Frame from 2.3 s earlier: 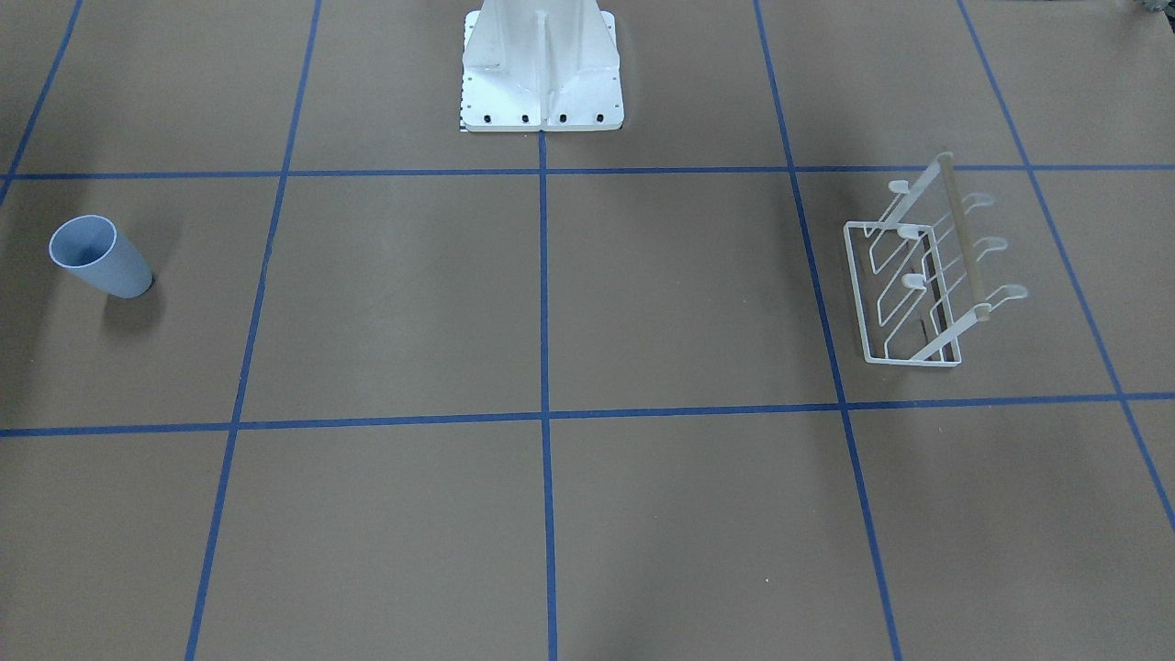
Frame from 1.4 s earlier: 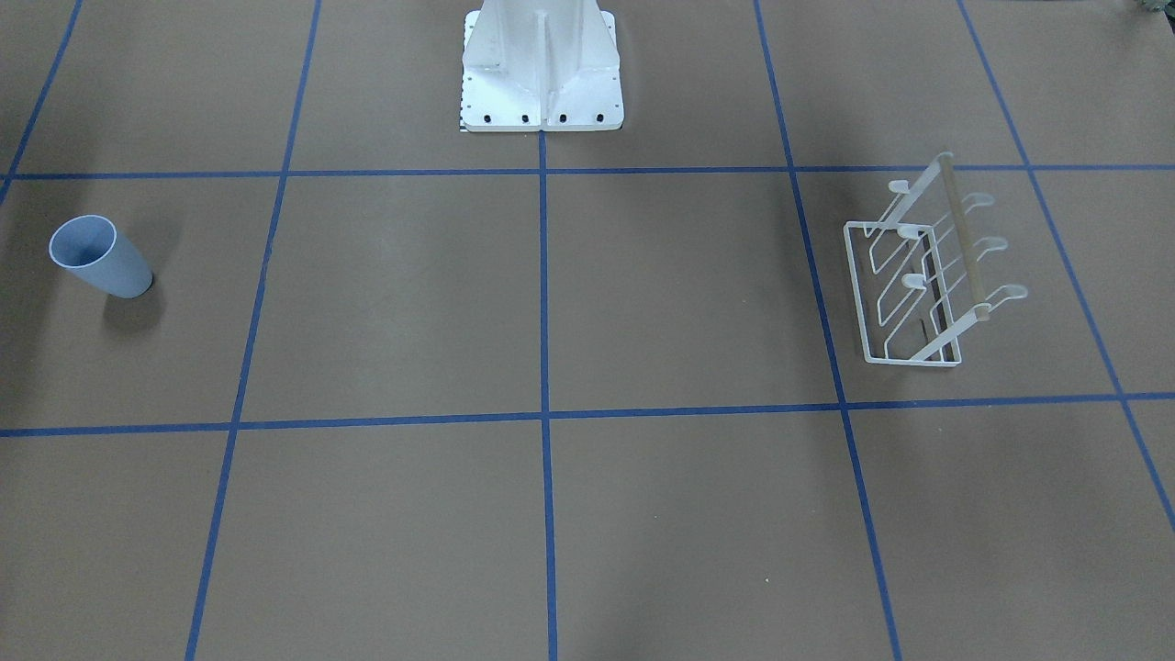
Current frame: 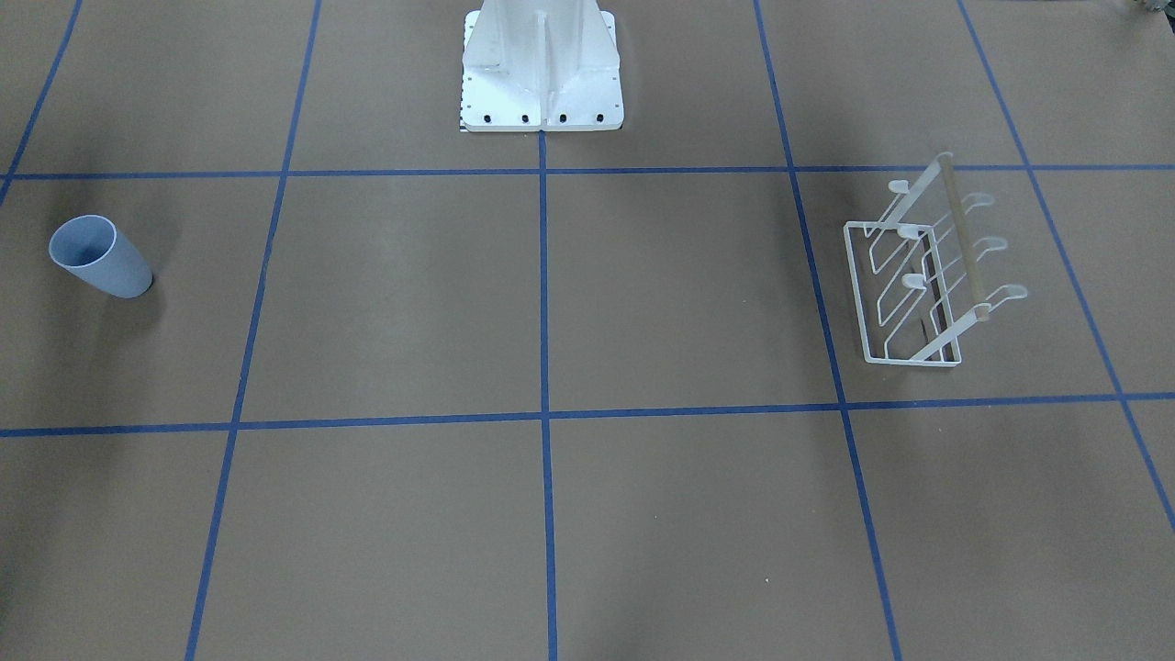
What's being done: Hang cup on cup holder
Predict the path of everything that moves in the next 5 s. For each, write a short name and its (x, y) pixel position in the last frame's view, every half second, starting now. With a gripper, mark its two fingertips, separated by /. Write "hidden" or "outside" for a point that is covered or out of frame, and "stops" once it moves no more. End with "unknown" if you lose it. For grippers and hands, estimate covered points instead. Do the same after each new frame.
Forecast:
light blue cup: (101, 257) (101, 257) (101, 257) (101, 257) (103, 256) (108, 253) (142, 257) (203, 267) (299, 209) (400, 142) (487, 81)
robot's left gripper: outside outside outside outside outside outside outside outside outside (1042, 265)/(994, 240) (851, 194)/(824, 157)
robot's right gripper: outside outside (38, 235)/outside (63, 239)/outside (75, 242)/(9, 264) (75, 257)/(54, 265) (80, 262)/(76, 263) (162, 278)/(159, 280) (279, 243)/(276, 246) (407, 182)/(405, 185) (463, 98)/(462, 102)

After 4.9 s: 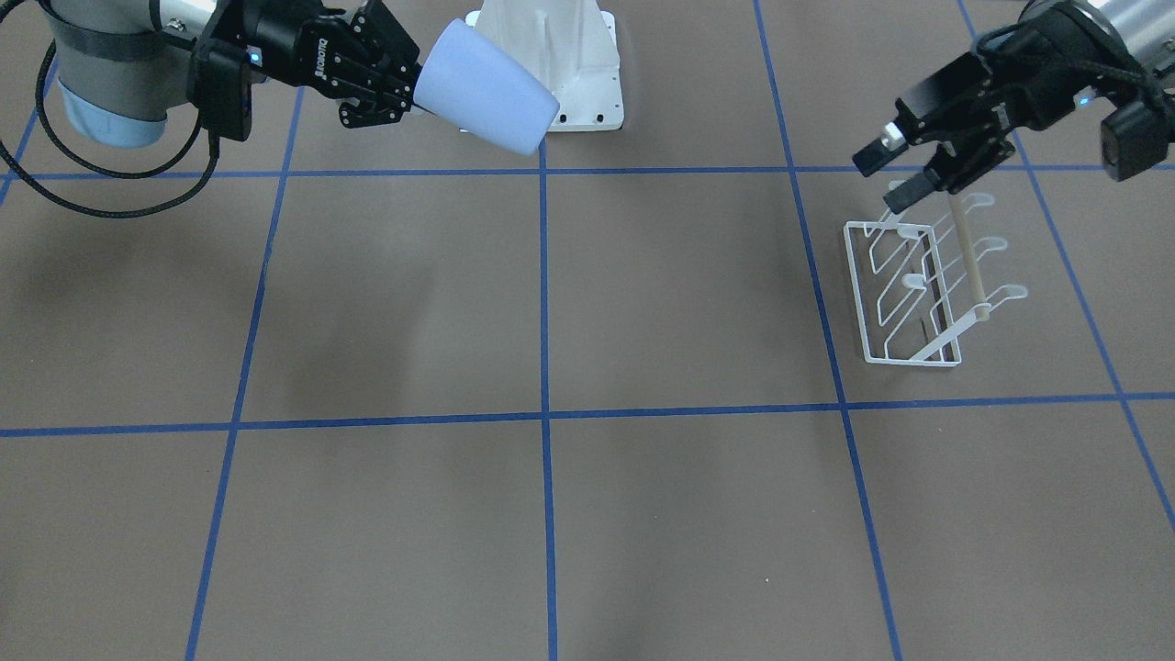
light blue cup: (485, 86) (498, 55) (512, 23) (521, 0) hidden hidden hidden hidden hidden hidden hidden
robot's left gripper: (879, 207)/(850, 172) (739, 149)/(724, 101) (637, 80)/(634, 27) (572, 30)/outside (565, 24)/outside (556, 12)/outside outside outside outside outside (626, 44)/(621, 4)
robot's right gripper: (459, 109)/(457, 113) (470, 60)/(469, 64) (477, 27)/(476, 32) outside/(486, 1) outside outside outside outside outside/(472, 19) outside/(421, 60) (329, 62)/(329, 137)

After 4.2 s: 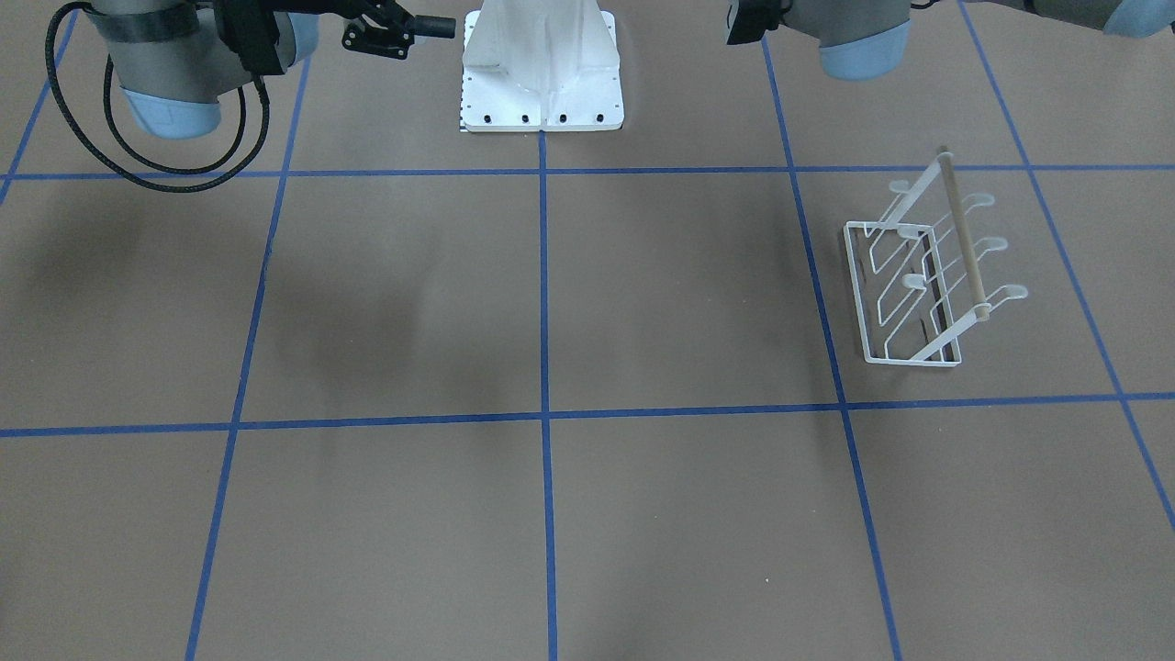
light blue cup: hidden hidden (685, 145) (760, 180) (899, 244) (965, 266) (965, 264) (946, 263) (936, 269) (927, 275) (917, 283)
robot's left gripper: outside outside (677, 99)/(672, 61) (820, 206)/(800, 179) (978, 255)/(939, 237) (1036, 254)/(980, 245) (1008, 254)/(949, 249) (994, 253)/(937, 250) (982, 255)/(926, 252) (972, 264)/(917, 261) (962, 275)/(910, 274)
robot's right gripper: outside/(453, 33) (379, 9)/(382, 89) (254, 144)/(247, 212) (17, 281)/outside outside outside outside outside outside stops

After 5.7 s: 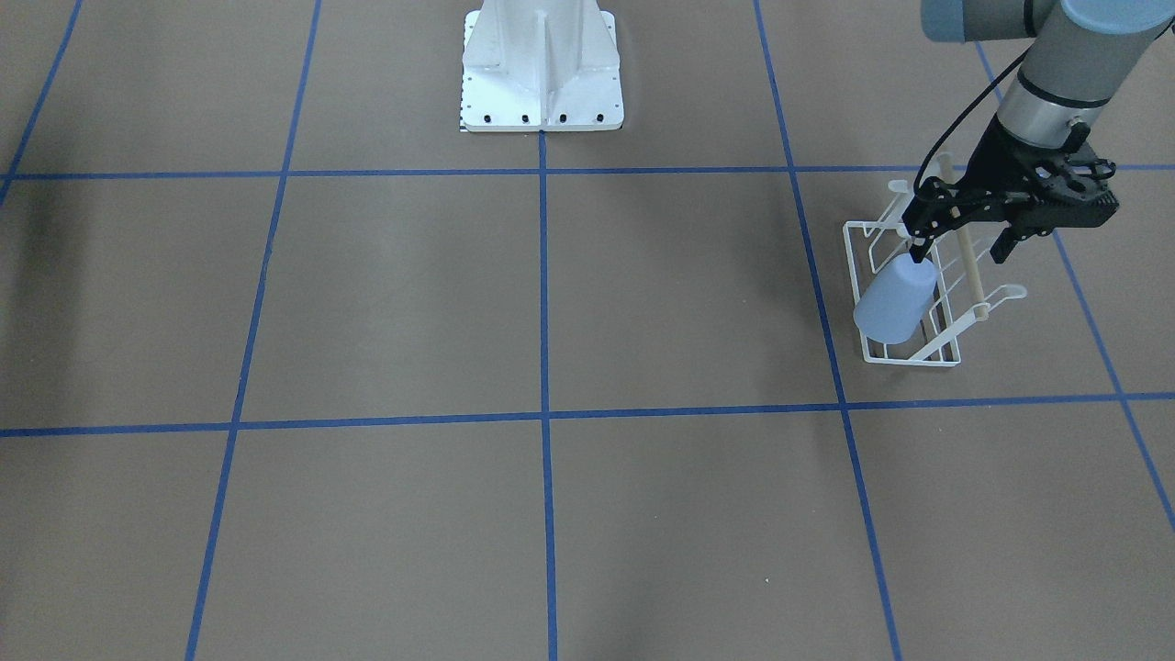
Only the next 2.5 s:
robot's left gripper: (991, 260)/(916, 259) (1110, 244)/(1031, 238) outside/(1144, 229) outside outside outside

